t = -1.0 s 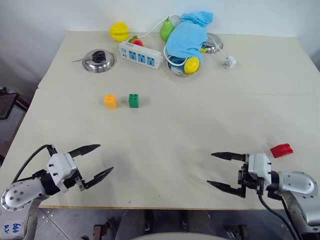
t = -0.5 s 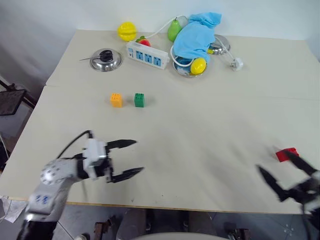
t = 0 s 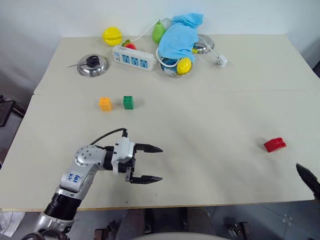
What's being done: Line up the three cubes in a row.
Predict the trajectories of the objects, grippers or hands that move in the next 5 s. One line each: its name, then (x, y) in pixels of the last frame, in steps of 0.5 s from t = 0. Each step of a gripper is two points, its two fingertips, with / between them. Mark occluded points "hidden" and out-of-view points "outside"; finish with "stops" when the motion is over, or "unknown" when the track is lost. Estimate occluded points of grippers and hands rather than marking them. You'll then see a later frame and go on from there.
red cube: (275, 145) (287, 153) (236, 141) (204, 135) (203, 134) (205, 134) stops
green cube: (129, 103) (138, 101) (135, 100) (133, 101) (132, 100) (135, 100) (135, 100) (138, 100) (144, 109) (155, 125) (169, 131)
orange cube: (105, 104) (114, 101) (112, 101) (110, 101) (109, 101) (112, 101) stops
left gripper: (163, 151)/(163, 179) (161, 148)/(162, 175) (149, 141)/(152, 166) (138, 139)/(142, 163) (112, 137)/(123, 157) (66, 135)/(88, 144) (102, 113)/(126, 116) (125, 105)/(148, 107) (142, 109)/(158, 114) (162, 120)/(167, 130) (179, 127)/(179, 138)
right gripper: (319, 152)/(297, 164) (287, 148)/(275, 151) (233, 134)/(231, 143) (199, 128)/(201, 140) (206, 125)/(205, 143) (230, 122)/(218, 139) (234, 112)/(220, 130) (234, 112)/(219, 131) (240, 118)/(224, 137) (249, 126)/(233, 144) (251, 149)/(239, 171)

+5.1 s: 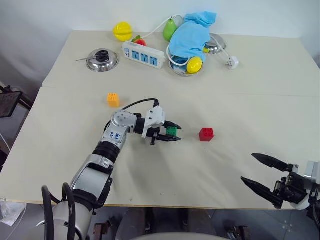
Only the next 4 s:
orange cube: (113, 100) (115, 100) (110, 101) (116, 100) (120, 101) (125, 102) (136, 115) (140, 123) (142, 130)
left gripper: (182, 128)/(182, 139) (182, 125)/(183, 139) (134, 103)/(142, 127) (65, 137)/(88, 140) (87, 121)/(107, 125) (111, 105)/(125, 110) (140, 107)/(144, 119) (145, 117)/(147, 129) (149, 121)/(148, 138)
right gripper: (251, 154)/(241, 177) (240, 152)/(230, 176) (225, 134)/(216, 159) (214, 125)/(207, 151) (218, 126)/(210, 151) (221, 125)/(211, 148) (233, 125)/(221, 147) (236, 132)/(224, 155) (238, 139)/(227, 161)

